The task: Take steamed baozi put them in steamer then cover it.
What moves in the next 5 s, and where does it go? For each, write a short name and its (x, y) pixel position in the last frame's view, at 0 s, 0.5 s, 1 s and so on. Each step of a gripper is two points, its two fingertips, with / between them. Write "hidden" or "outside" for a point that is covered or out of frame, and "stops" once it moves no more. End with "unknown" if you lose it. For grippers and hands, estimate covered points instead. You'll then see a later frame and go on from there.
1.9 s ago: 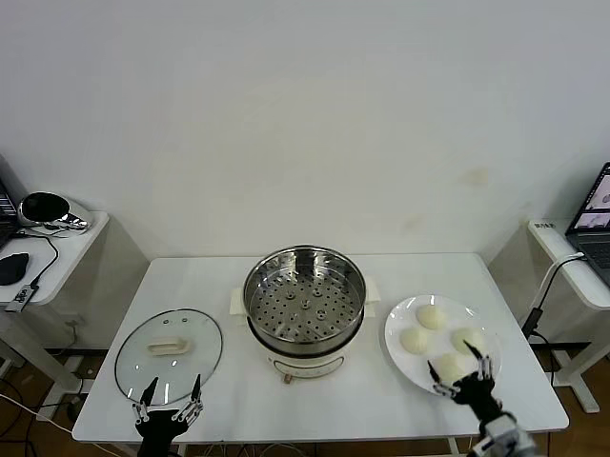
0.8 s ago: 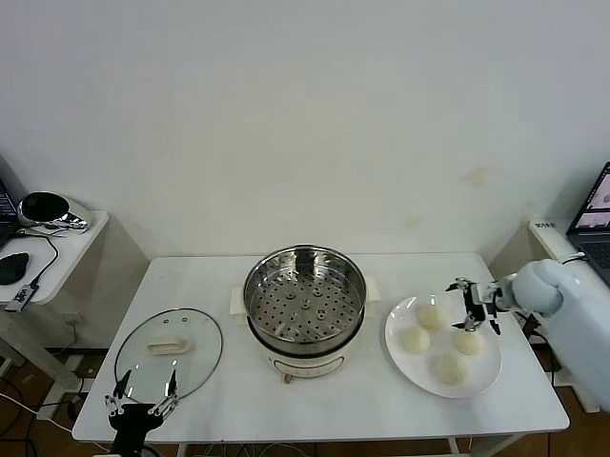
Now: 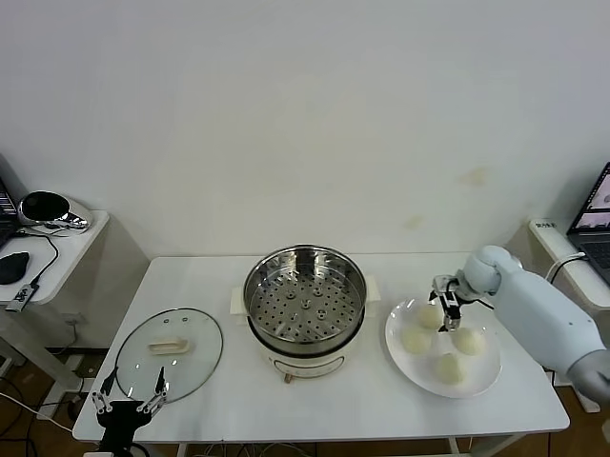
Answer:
white baozi: (431, 317) (431, 317) (439, 298) (393, 237) (336, 244) (307, 264) (304, 272) stops
robot's left gripper: (115, 365)/(162, 366) (114, 365)/(161, 366) (121, 361)/(167, 363) (118, 356)/(164, 358) (111, 355)/(158, 356) (106, 356)/(153, 356) (104, 355)/(152, 355) (102, 353)/(150, 354) (104, 350)/(152, 352) (99, 350)/(148, 351) (89, 352)/(139, 352)
robot's right gripper: (430, 303)/(437, 332) (431, 309)/(437, 331) (430, 272)/(436, 294) (370, 214)/(379, 237) (307, 241)/(325, 260) (292, 266)/(316, 277) (290, 270)/(320, 279) (296, 248)/(327, 266) (367, 243)/(387, 276) (418, 282)/(431, 317) (423, 310)/(433, 343)

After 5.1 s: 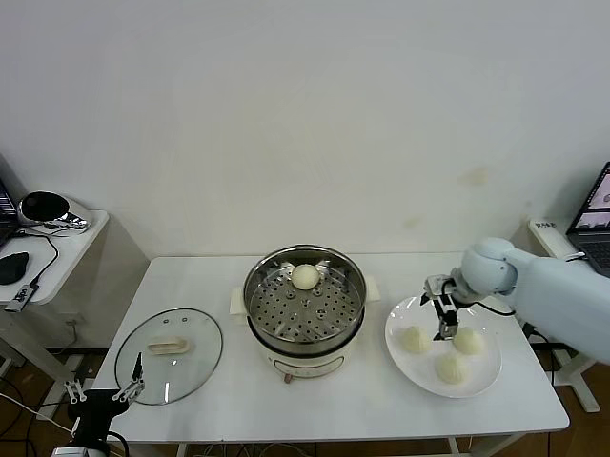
white baozi: (415, 340) (415, 340) (415, 339) (401, 307) (382, 266) (353, 260) (316, 275) (279, 291) stops
robot's right gripper: (421, 313)/(432, 347) (414, 326)/(423, 358) (415, 331)/(422, 355) (423, 312)/(429, 335) (389, 247)/(394, 272) (312, 252)/(316, 278) (283, 274)/(285, 299) (277, 282)/(277, 306) (291, 269)/(291, 301) (368, 270)/(372, 306) (433, 308)/(442, 344)

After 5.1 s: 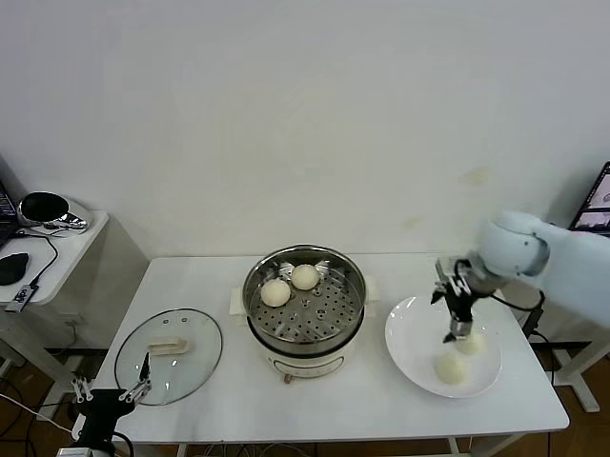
white baozi: (450, 368) (450, 368) (451, 368) (452, 368) (446, 333) (404, 280) (347, 269) (325, 291) (302, 314) (298, 318) (298, 317)
robot's left gripper: (96, 351)/(146, 352) (90, 359)/(140, 359) (90, 358)/(140, 358) (89, 358)/(140, 358) (92, 354)/(142, 354) (91, 354)/(141, 354) (85, 352)/(136, 351) (84, 352)/(135, 351) (84, 353)/(135, 351) (84, 352)/(135, 351) (85, 346)/(136, 345)
robot's right gripper: (437, 314)/(448, 351) (453, 342)/(467, 378) (452, 357)/(464, 391) (450, 360)/(459, 386) (449, 322)/(457, 347) (394, 252)/(404, 277) (313, 269)/(333, 290) (287, 306)/(312, 319) (285, 315)/(312, 324) (280, 312)/(316, 323) (313, 274)/(346, 296)

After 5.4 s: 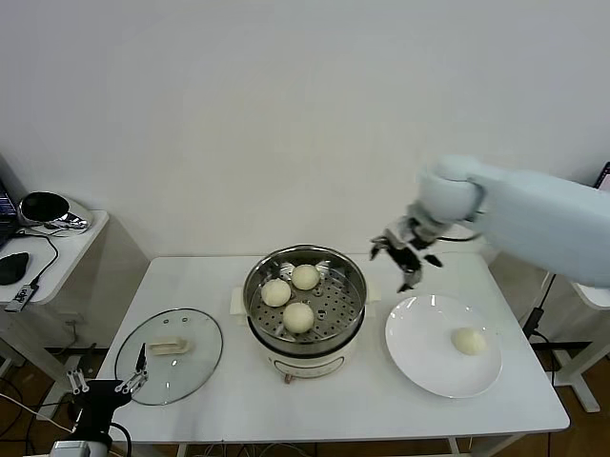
white baozi: (468, 341) (468, 341) (468, 341) (468, 341) (470, 337) (472, 334) (429, 284) (368, 266) (334, 279) (329, 293) (329, 297)
robot's right gripper: (385, 264)/(407, 297) (447, 295)/(461, 330) (474, 319)/(484, 353) (473, 328)/(481, 360) (468, 332)/(475, 358) (472, 325)/(478, 347) (435, 270)/(439, 295) (362, 250)/(364, 275) (336, 272)/(335, 296) (334, 285)/(333, 309) (336, 277)/(336, 310)

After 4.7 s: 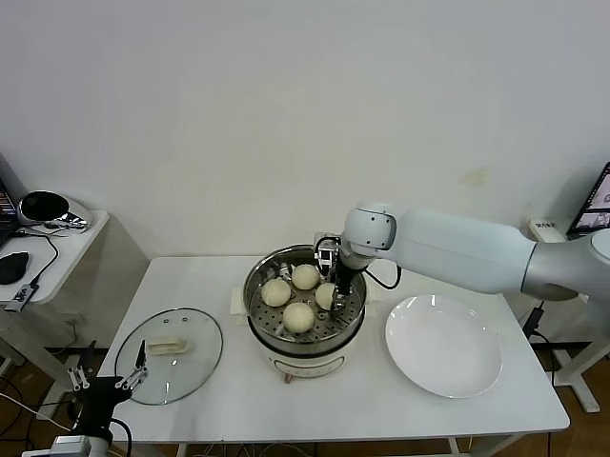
glass lid with cream handle: (169, 356) (169, 356) (169, 356) (169, 356) (169, 356) (169, 356) (169, 356) (169, 356) (169, 356) (162, 353) (148, 330)
robot's left gripper: (92, 339)/(142, 339) (89, 336)/(139, 336) (90, 333)/(141, 333) (94, 335)/(145, 334) (98, 324)/(141, 336) (139, 321)/(152, 344) (153, 325)/(158, 350) (161, 311)/(165, 336) (165, 311)/(169, 331) (165, 319)/(166, 325) (135, 299)/(136, 301)
robot's right gripper: (334, 286)/(334, 310) (342, 270)/(342, 304) (361, 240)/(350, 276) (385, 213)/(356, 243) (478, 281)/(438, 291) (554, 329)/(507, 326) (576, 351)/(526, 344) (579, 361)/(529, 353) (578, 365)/(528, 357) (570, 363)/(521, 356) (553, 356)/(504, 352)

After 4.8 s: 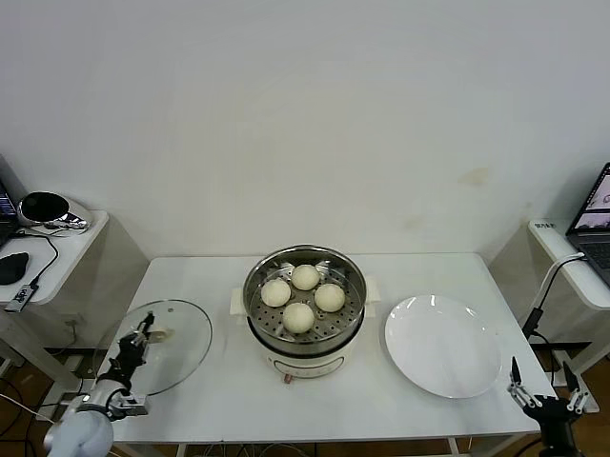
glass lid with cream handle: (152, 348) (142, 303) (214, 282) (270, 282) (296, 289) (302, 291) stops
robot's left gripper: (153, 312)/(154, 315) (132, 264)/(133, 267) (207, 239)/(209, 241) (269, 240)/(270, 242) (297, 247)/(298, 249) (306, 250)/(306, 252) (307, 253)/(307, 256) (305, 250)/(306, 258) (291, 250)/(300, 275) (207, 269)/(247, 291) (149, 340)/(196, 343)
robot's right gripper: (560, 359)/(511, 353) (542, 353)/(494, 350) (530, 353)/(482, 351) (523, 353)/(475, 351) (517, 355)/(471, 353) (515, 358)/(469, 357) (512, 361)/(467, 360) (511, 362)/(465, 362) (508, 364)/(463, 365) (494, 365)/(450, 368) (473, 366)/(431, 372)

